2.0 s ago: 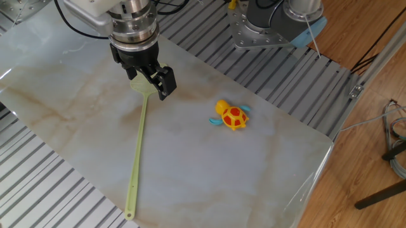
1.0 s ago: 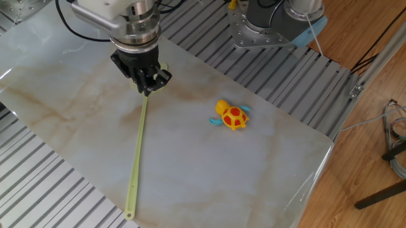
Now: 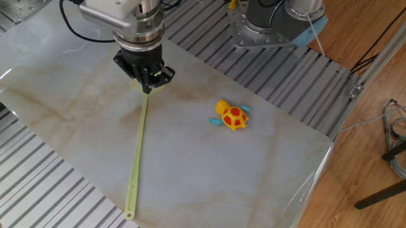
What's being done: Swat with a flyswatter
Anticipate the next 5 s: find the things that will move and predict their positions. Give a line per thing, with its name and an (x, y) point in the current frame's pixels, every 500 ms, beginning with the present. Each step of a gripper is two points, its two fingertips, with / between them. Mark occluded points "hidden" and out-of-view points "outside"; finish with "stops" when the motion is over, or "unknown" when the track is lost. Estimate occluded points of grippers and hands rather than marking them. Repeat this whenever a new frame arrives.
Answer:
gripper: (149, 89)/(146, 88) (159, 92)/(137, 87) (159, 108)/(133, 104) (159, 111)/(131, 107) (155, 127)/(125, 121) (151, 129)/(123, 123) (149, 141)/(121, 135) (145, 136)/(118, 130) (146, 135)/(118, 130) (147, 139)/(119, 133) (145, 149)/(117, 144)

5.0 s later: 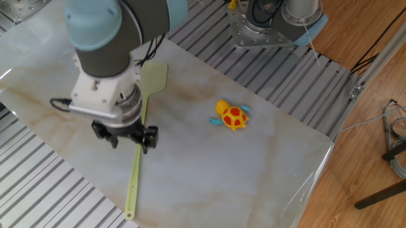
green flyswatter: (141, 133) (141, 133) (141, 133) (141, 133) (141, 133) (141, 133) (141, 133) (142, 130) (144, 127) (146, 124) (143, 127)
gripper: (145, 149)/(118, 143) (143, 160)/(116, 155) (143, 166)/(117, 160) (145, 170)/(119, 165) (146, 173)/(122, 168) (146, 177)/(124, 172) (145, 178)/(125, 175) (144, 179)/(126, 176) (136, 179)/(133, 178) (132, 169)/(132, 169) (129, 166)/(128, 165)

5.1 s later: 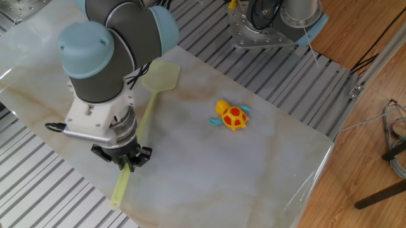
green flyswatter: (142, 127) (145, 124) (149, 117) (151, 108) (152, 105) (150, 115) (156, 112) (160, 105) (160, 107) (156, 121) (148, 132)
gripper: (128, 168)/(128, 168) (131, 163)/(131, 163) (135, 154)/(134, 154) (138, 137)/(138, 137) (138, 135)/(138, 135) (137, 150)/(136, 150) (142, 143)/(142, 143) (147, 131)/(146, 131) (147, 132)/(146, 132) (143, 151)/(142, 151) (135, 168)/(134, 168)

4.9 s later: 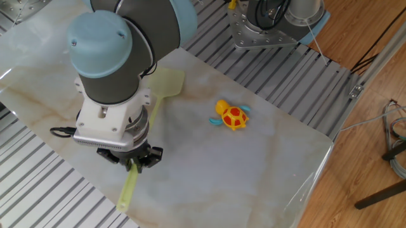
green flyswatter: (149, 132) (142, 133) (139, 134) (138, 137) (136, 140) (134, 141) (133, 142) (133, 142) (133, 142) (142, 125) (145, 120)
gripper: (136, 167)/(136, 166) (130, 171)/(130, 171) (128, 172)/(128, 172) (126, 176)/(125, 176) (125, 181)/(123, 180) (122, 184)/(122, 184) (125, 175)/(125, 175) (130, 163)/(129, 163) (130, 175)/(130, 175) (134, 158)/(133, 158) (131, 163)/(130, 163)

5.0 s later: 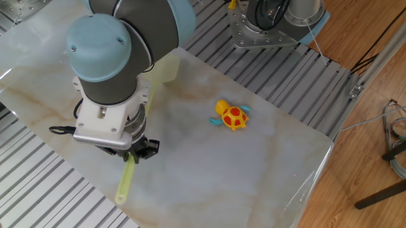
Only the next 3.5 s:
green flyswatter: (145, 120) (145, 120) (145, 120) (141, 129) (141, 122) (143, 122) stops
gripper: (132, 159)/(131, 159) (130, 167)/(129, 167) (132, 155)/(131, 155) (130, 166)/(130, 166) (130, 160)/(130, 160) (148, 158)/(117, 154) (142, 158)/(122, 156) (131, 158)/(130, 158)

